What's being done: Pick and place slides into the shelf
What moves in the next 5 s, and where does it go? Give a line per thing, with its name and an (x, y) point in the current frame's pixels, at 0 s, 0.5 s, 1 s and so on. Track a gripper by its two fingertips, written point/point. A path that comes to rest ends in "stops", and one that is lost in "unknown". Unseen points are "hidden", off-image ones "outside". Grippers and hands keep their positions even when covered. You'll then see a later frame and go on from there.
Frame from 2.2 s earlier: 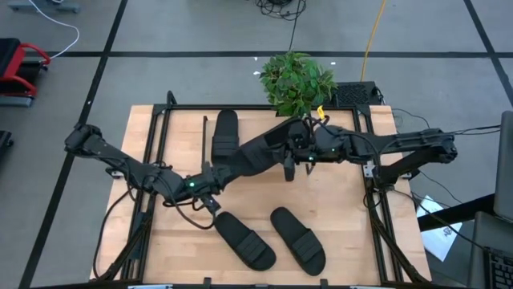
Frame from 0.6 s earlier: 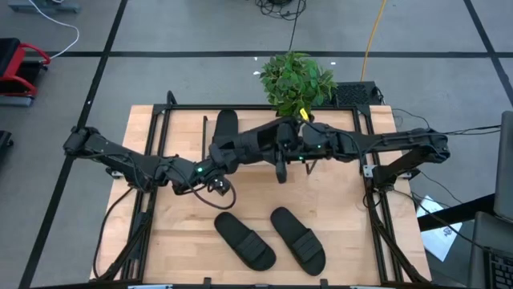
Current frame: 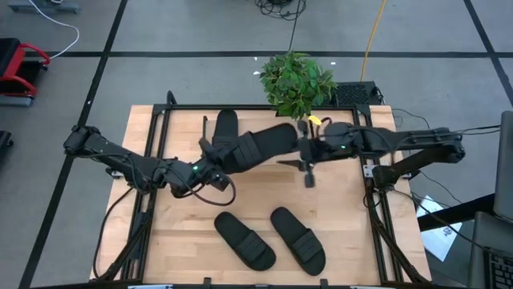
black slide sandal: (255, 149) (246, 144) (262, 156) (266, 171) (268, 175) (271, 158) (273, 145) (274, 140) (277, 141) (277, 143) (278, 145)
robot's left gripper: (237, 144)/(237, 144) (226, 146)/(226, 146) (243, 159)/(243, 159) (246, 174)/(246, 174) (252, 173)/(252, 173) (254, 152)/(254, 152) (259, 138)/(259, 138) (260, 136)/(260, 136) (263, 144)/(264, 145) (268, 147)/(269, 156) (268, 151)/(267, 161)
robot's right gripper: (277, 163)/(277, 157) (297, 178)/(297, 178) (308, 184)/(308, 184) (318, 194)/(318, 194) (321, 193)/(321, 193) (320, 189)/(320, 189) stops

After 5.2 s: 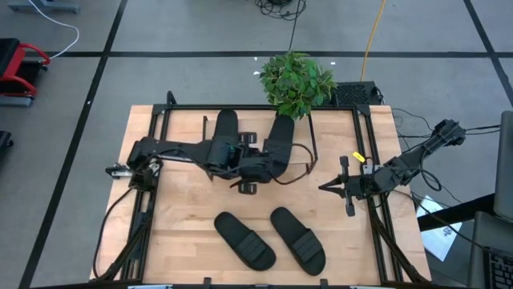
robot's left gripper: (258, 155)/(258, 160) (255, 168)/(255, 168) (256, 167)/(256, 167) (261, 169)/(261, 169) (267, 170)/(267, 170) (271, 189)/(271, 189) (278, 186)/(278, 186) (279, 174)/(279, 174) (276, 185)/(276, 185) (257, 187)/(257, 187) (229, 165)/(229, 165)
robot's right gripper: (319, 188)/(319, 188) (319, 188)/(319, 188) (319, 187)/(319, 187) (319, 187)/(319, 187) (319, 187)/(319, 187) (319, 188)/(319, 188) (319, 187)/(319, 187) (319, 188)/(319, 188) (320, 192)/(320, 192) (325, 190)/(325, 190) (330, 180)/(330, 180)

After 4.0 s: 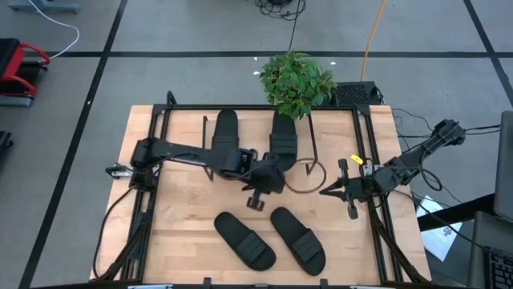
robot's left gripper: (276, 185)/(276, 185) (257, 187)/(257, 187) (229, 165)/(229, 165) (211, 165)/(211, 165) (206, 164)/(206, 164) (207, 164)/(207, 164) (206, 160)/(207, 161) stops
robot's right gripper: (320, 192)/(320, 192) (325, 190)/(325, 190) (330, 180)/(330, 180) (333, 173)/(333, 173) (336, 170)/(336, 170) (327, 182)/(327, 182) (322, 185)/(322, 183) (313, 206)/(310, 196) (315, 235)/(311, 225) (310, 235)/(306, 225) (309, 246)/(305, 237)

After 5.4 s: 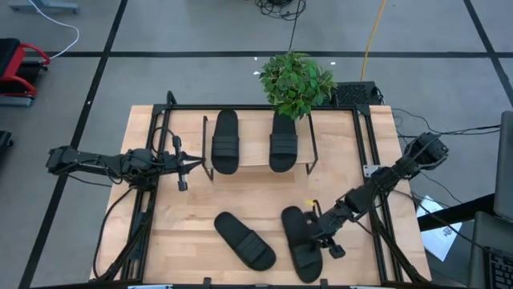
black slide sandal: (302, 244) (294, 232) (291, 226) (287, 219) (284, 213) stops
robot's left gripper: (206, 158)/(206, 160) (206, 159)/(206, 159) (206, 159)/(206, 160) (206, 158)/(206, 160) (206, 158)/(206, 160) (206, 158)/(206, 160) (206, 158)/(206, 160) (215, 171)/(215, 172) (248, 205)/(248, 205) (275, 219)/(273, 226) (289, 224)/(285, 237)
robot's right gripper: (310, 252)/(308, 248) (303, 243)/(302, 242) (294, 224)/(294, 224) (289, 216)/(288, 214) (287, 212)/(285, 204) (295, 220)/(294, 212) (298, 227)/(297, 217) (296, 210)/(296, 210) (305, 192)/(305, 192) (311, 186)/(311, 186) (313, 192)/(313, 192)

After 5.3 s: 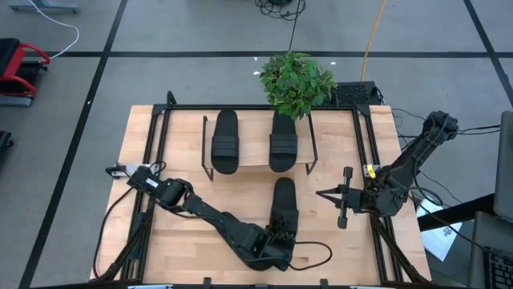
black slide sandal: (284, 213) (284, 212) (285, 201) (284, 199) (284, 202) (284, 202) (284, 201) (286, 195) (287, 184) (287, 174) (287, 169)
robot's left gripper: (290, 217)/(287, 229) (287, 219)/(284, 231) (288, 208)/(286, 215) (284, 212)/(284, 212) (285, 217)/(283, 222) (290, 208)/(286, 222) (289, 201)/(286, 213) (285, 202)/(285, 202) (288, 190)/(288, 190) (288, 174)/(288, 174) (289, 173)/(289, 173)

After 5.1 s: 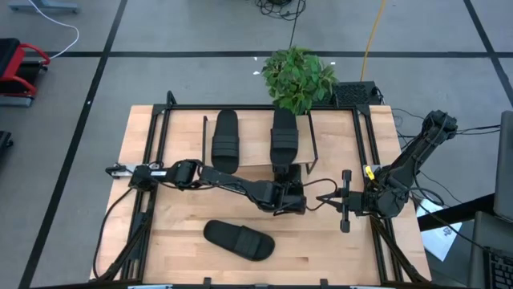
robot's left gripper: (289, 174)/(289, 174) (289, 175)/(290, 178) (289, 177)/(290, 189) (290, 177)/(290, 190) (292, 187)/(290, 204) (288, 219)/(288, 220) (285, 216)/(285, 216) (287, 206)/(287, 206) (283, 221)/(283, 221) (248, 194)/(248, 194) (218, 194)/(218, 194)
robot's right gripper: (317, 198)/(317, 198) (317, 202)/(317, 202) (317, 201)/(317, 201) (317, 201)/(317, 201) (317, 201)/(317, 201) (317, 201)/(317, 201) (317, 201)/(317, 201) (317, 201)/(317, 201) (321, 207)/(321, 207) (334, 205)/(334, 205) (333, 210)/(333, 210)

